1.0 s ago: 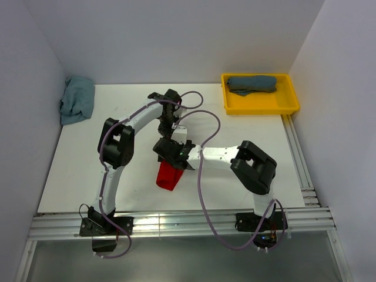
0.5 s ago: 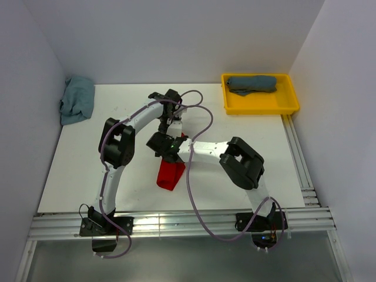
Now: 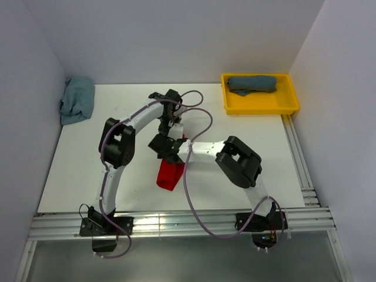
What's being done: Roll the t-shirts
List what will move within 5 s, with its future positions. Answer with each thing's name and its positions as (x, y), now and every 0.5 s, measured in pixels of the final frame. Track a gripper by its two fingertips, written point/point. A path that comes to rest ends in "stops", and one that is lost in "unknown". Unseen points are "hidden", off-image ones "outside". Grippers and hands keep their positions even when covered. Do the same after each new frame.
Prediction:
red rolled t-shirt: (173, 157) (174, 156) (188, 140) (213, 114) (236, 91) (247, 89) (254, 90) stops
robot's left gripper: (171, 142)/(171, 142) (170, 140)/(175, 142) (166, 113)/(179, 116) (136, 95)/(149, 95) (132, 110)/(143, 109) (131, 109)/(142, 110) (132, 112)/(143, 112) (133, 109)/(144, 110) (135, 108)/(146, 109) stops
robot's right gripper: (166, 153)/(181, 154) (171, 153)/(175, 154) (172, 154)/(176, 154) (196, 133)/(200, 135) (240, 84)/(242, 88) (247, 91)/(248, 95) (259, 88)/(260, 92) (257, 90)/(258, 94) (254, 84)/(255, 96) (253, 84)/(254, 100) (256, 85)/(256, 101)

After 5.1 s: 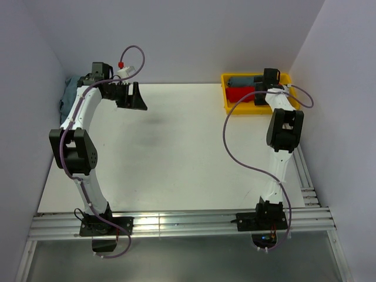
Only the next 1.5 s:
robot's left gripper: (137, 108)/(147, 108) (137, 109)/(147, 110) (132, 109)/(143, 110) (122, 111)/(136, 114)
robot's right gripper: (255, 84)/(256, 100) (257, 80)/(257, 97) (236, 83)/(246, 99) (232, 114)/(247, 125)

